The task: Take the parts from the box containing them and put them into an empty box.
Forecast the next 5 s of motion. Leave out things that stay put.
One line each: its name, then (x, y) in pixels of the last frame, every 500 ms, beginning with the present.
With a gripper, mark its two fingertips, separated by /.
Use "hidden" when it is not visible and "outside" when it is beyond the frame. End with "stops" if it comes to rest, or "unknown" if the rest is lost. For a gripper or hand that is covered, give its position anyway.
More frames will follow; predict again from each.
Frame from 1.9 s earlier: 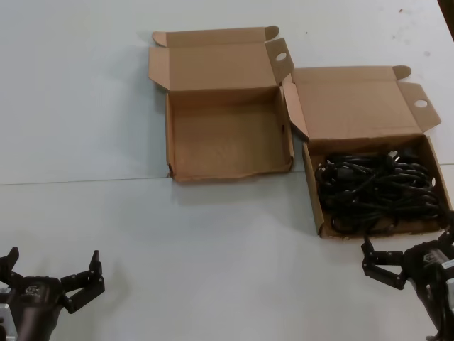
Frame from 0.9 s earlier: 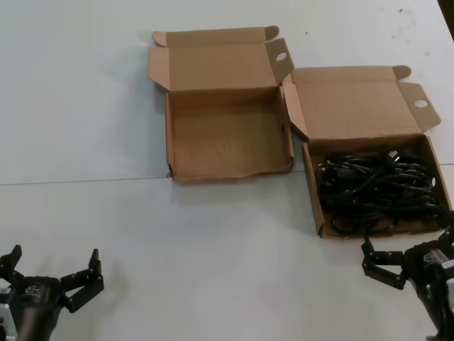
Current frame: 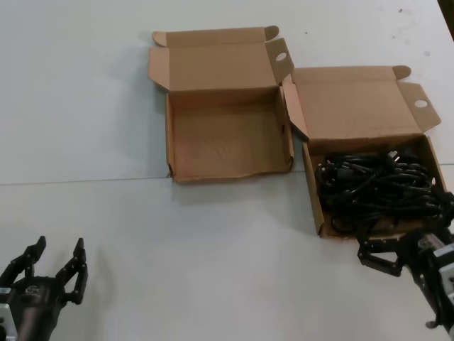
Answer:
robot's left gripper: (56, 235)/(99, 235) (71, 232)/(86, 232) (75, 232)/(82, 232) stops
robot's right gripper: (362, 222)/(435, 191) (341, 213)/(405, 165) (337, 199)/(389, 136) (327, 226)/(348, 147) (329, 224)/(333, 146) (335, 225)/(336, 147) (344, 243)/(335, 167) (349, 242)/(333, 168) (357, 238)/(341, 164) (374, 230)/(354, 161) (389, 218)/(382, 146)

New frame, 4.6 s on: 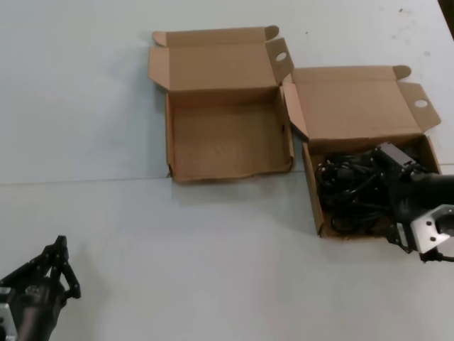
bundled black power cord: (374, 180) (374, 180) (374, 180) (373, 181) (370, 181) (366, 175) (358, 151) (311, 129) (265, 107) (241, 106) (232, 127)
robot's right gripper: (376, 228)/(357, 159) (392, 219)/(388, 147) (382, 224)/(383, 156) (369, 212)/(370, 166) (357, 188)/(358, 170) (357, 176)/(358, 169) (359, 141)/(359, 135) (303, 96)/(304, 89) (251, 90)/(253, 84) (243, 86)/(246, 80) (249, 95)/(255, 79)

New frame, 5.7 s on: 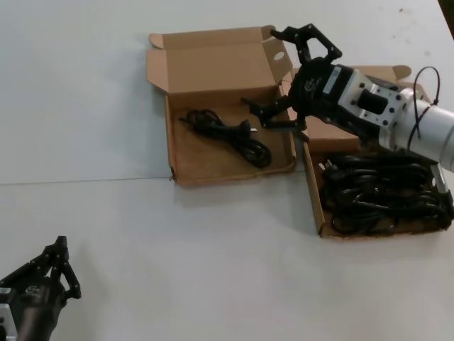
robot's left gripper: (76, 232)/(82, 232) (73, 232)/(84, 232) (61, 234)/(95, 234) (45, 239)/(107, 239) (36, 243)/(113, 243) stops
robot's right gripper: (247, 91)/(272, 39) (250, 112)/(288, 44) (263, 136)/(313, 74) (284, 160)/(342, 108) (313, 187)/(378, 146) (348, 218)/(420, 189) (366, 233)/(440, 209) stops

